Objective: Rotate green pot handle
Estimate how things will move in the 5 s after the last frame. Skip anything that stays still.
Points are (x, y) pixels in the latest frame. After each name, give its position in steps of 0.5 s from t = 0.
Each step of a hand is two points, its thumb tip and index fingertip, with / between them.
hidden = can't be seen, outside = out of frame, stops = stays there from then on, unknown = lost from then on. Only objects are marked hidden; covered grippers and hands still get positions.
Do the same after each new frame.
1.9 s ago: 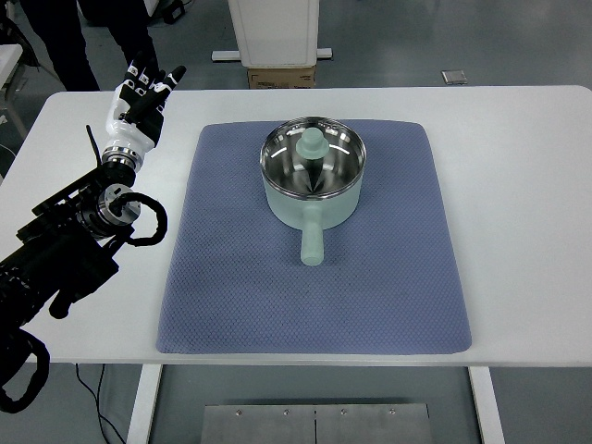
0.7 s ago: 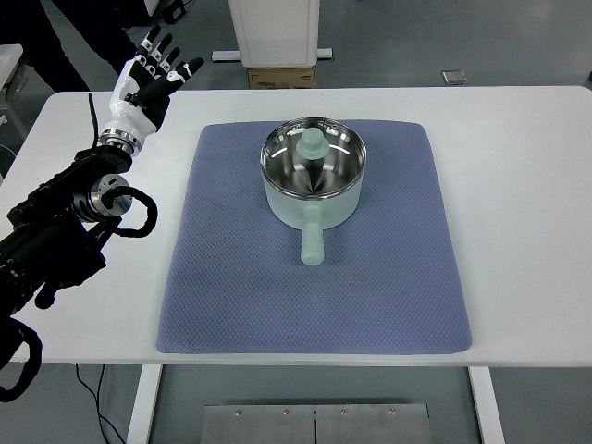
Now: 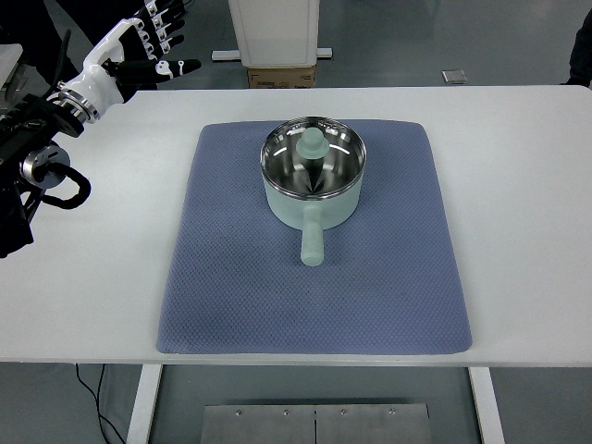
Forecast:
black and white robot hand: (199, 63)/(174, 0) (202, 49)/(180, 0) (258, 104)/(276, 4) (275, 117)/(320, 9) (280, 199)/(364, 125) (306, 239)/(408, 192) (323, 257)/(433, 239) (300, 264)/(401, 267) (274, 270)/(370, 278) (256, 279)/(348, 290) (243, 276)/(333, 290)

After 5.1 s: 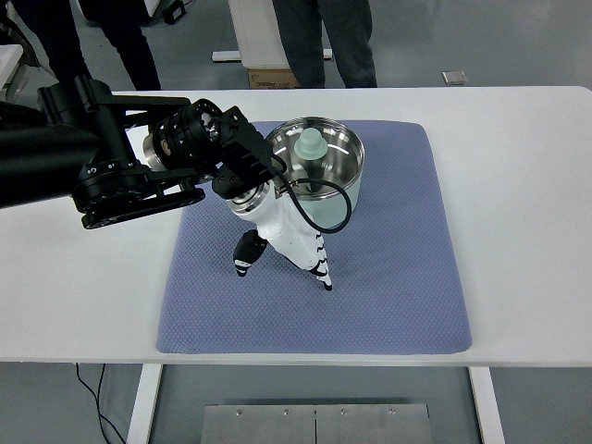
green pot with lid: (310, 179) (304, 178) (300, 176) (295, 174) (291, 171) (286, 168) stops
black and white robot hand: (241, 276)/(330, 290) (222, 268)/(309, 280) (202, 257)/(290, 264) (178, 256)/(266, 262) (158, 242)/(245, 243) (148, 226)/(233, 221) (145, 217)/(231, 209) (159, 180)/(248, 150) (204, 130)/(281, 56) (214, 73)/(243, 2) (177, 12)/(139, 0)

